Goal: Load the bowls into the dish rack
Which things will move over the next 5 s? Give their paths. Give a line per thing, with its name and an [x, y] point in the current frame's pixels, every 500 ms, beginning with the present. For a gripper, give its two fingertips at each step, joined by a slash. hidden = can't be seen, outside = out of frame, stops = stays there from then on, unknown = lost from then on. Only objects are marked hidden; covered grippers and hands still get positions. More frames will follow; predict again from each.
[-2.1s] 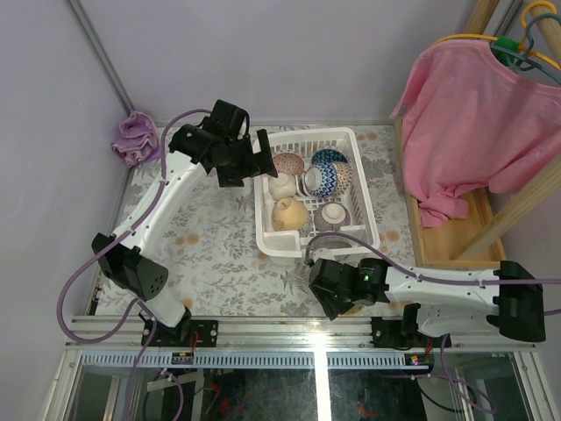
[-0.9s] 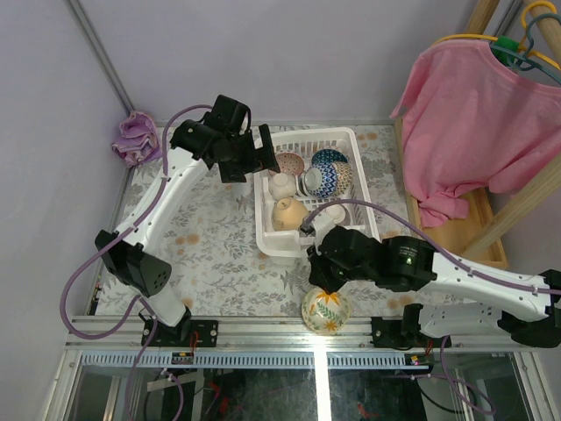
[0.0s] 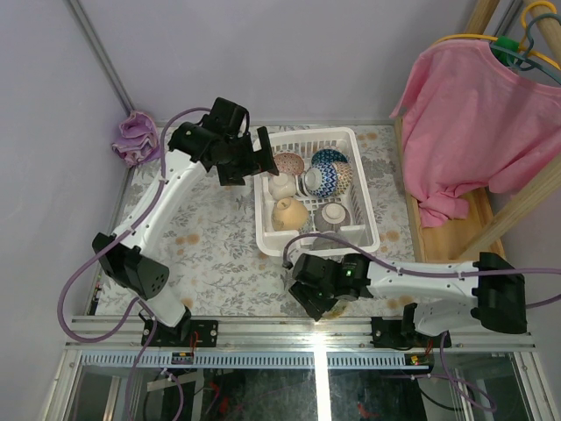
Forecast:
white bowl with orange flowers: [330, 300] [331, 297] [329, 290] [317, 266] [302, 216] [304, 197] [309, 197] [312, 200] [315, 201] [321, 206] [330, 212]
robot's left gripper: [245, 182]/[275, 172] [244, 185]/[274, 175] [244, 186]/[274, 175] [247, 182]/[277, 171] [250, 175]/[279, 163] [263, 169]/[291, 157] [280, 182]/[304, 173] [291, 185]/[304, 181] [299, 194]/[311, 190] [311, 199]/[320, 197] [318, 205]/[327, 204]
robot's right gripper: [309, 314]/[322, 300] [311, 312]/[312, 311] [311, 304]/[311, 303] [302, 288]/[302, 287] [285, 218]/[286, 218] [304, 193]/[305, 193] [310, 186]/[310, 187] [313, 195]/[313, 196] [319, 194]/[319, 194] [324, 200]/[324, 200] [337, 203]/[340, 206]

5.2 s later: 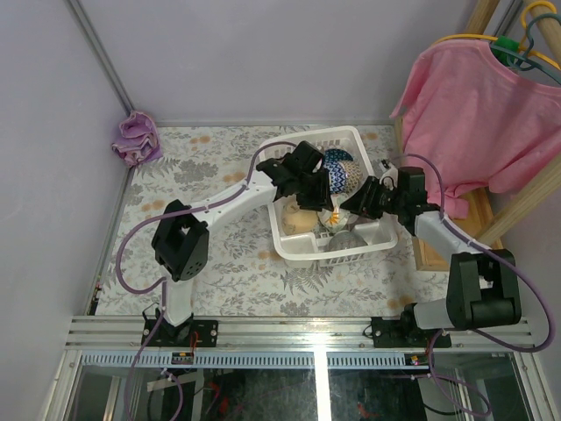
robot's left gripper: [324, 209]/[332, 208] [326, 210]/[335, 210] [322, 196]/[332, 195] [272, 170]/[292, 163] [269, 177]/[287, 171] [270, 179]/[287, 174] [271, 179]/[289, 173] [272, 179]/[288, 175] [269, 186]/[289, 180] [254, 206]/[273, 201] [269, 206]/[274, 205]
robot's right gripper: [342, 205]/[347, 208] [349, 196]/[362, 203] [353, 176]/[367, 184] [337, 167]/[352, 173] [332, 179]/[342, 182] [333, 177]/[338, 179] [318, 172]/[328, 174] [314, 191]/[327, 192] [311, 187]/[324, 188] stops

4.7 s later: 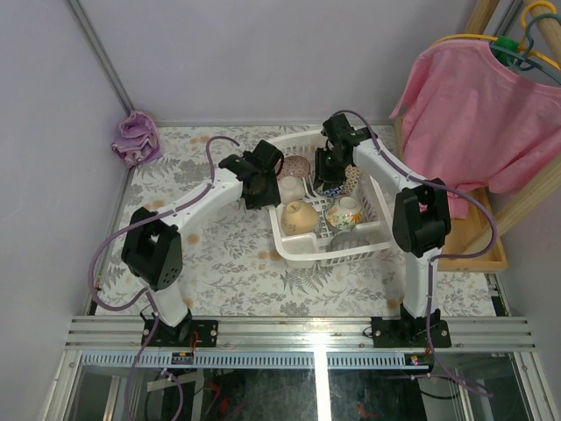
white bowl with orange flowers: [345, 213] [343, 211] [343, 211] [343, 211] [335, 211] [328, 209] stops
white plastic dish rack: [328, 196] [326, 194] [326, 194] [326, 194] [317, 192] [310, 190] stops
blue and white zigzag bowl: [330, 180] [328, 179] [325, 177] [325, 176] [321, 174] stops
robot's left gripper: [262, 206]/[273, 204] [269, 206]/[274, 205] [269, 206]/[274, 205] [269, 206]/[273, 205] [261, 199]/[265, 199] [255, 191]/[259, 191] [244, 183]/[259, 179] [228, 181]/[257, 169] [223, 202]/[250, 189] [205, 208]/[234, 199] [193, 218]/[222, 210]
robot's right gripper: [314, 188]/[322, 189] [313, 186]/[321, 187] [308, 179]/[316, 180] [304, 172]/[317, 173] [330, 151]/[344, 154] [344, 160]/[359, 163] [356, 167]/[375, 171] [374, 178]/[406, 184] [394, 197]/[428, 205] [411, 209]/[442, 221] [406, 232]/[436, 242]

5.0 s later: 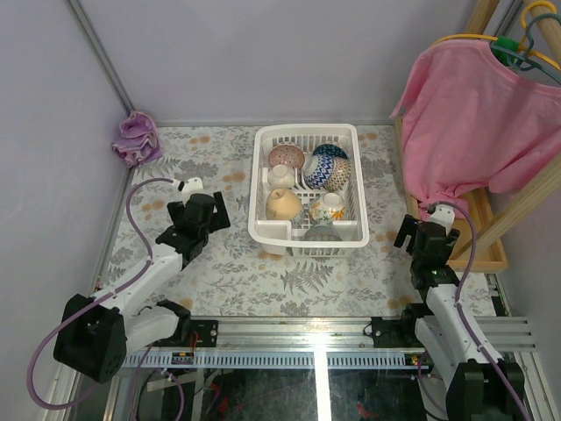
robot's left gripper: [192, 219]/[221, 211] [182, 227]/[211, 219] [174, 229]/[203, 219] [171, 231]/[200, 220] [170, 231]/[199, 220] [168, 232]/[196, 219] [173, 229]/[203, 221] [178, 232]/[209, 227] [182, 230]/[213, 227] [188, 230]/[218, 229] [187, 233]/[217, 232]
robot's right gripper: [406, 233]/[436, 243] [401, 239]/[430, 247] [402, 234]/[431, 243] [390, 233]/[420, 236] [391, 232]/[421, 234] stops

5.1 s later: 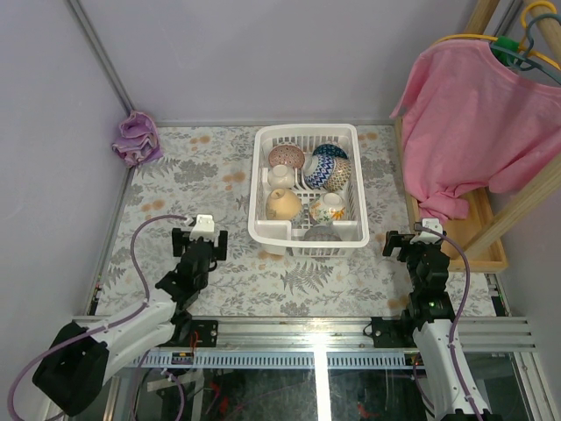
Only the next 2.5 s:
robot's left gripper: [189, 235]/[219, 235] [182, 230]/[212, 227] [181, 232]/[211, 228] [174, 231]/[204, 225] stops

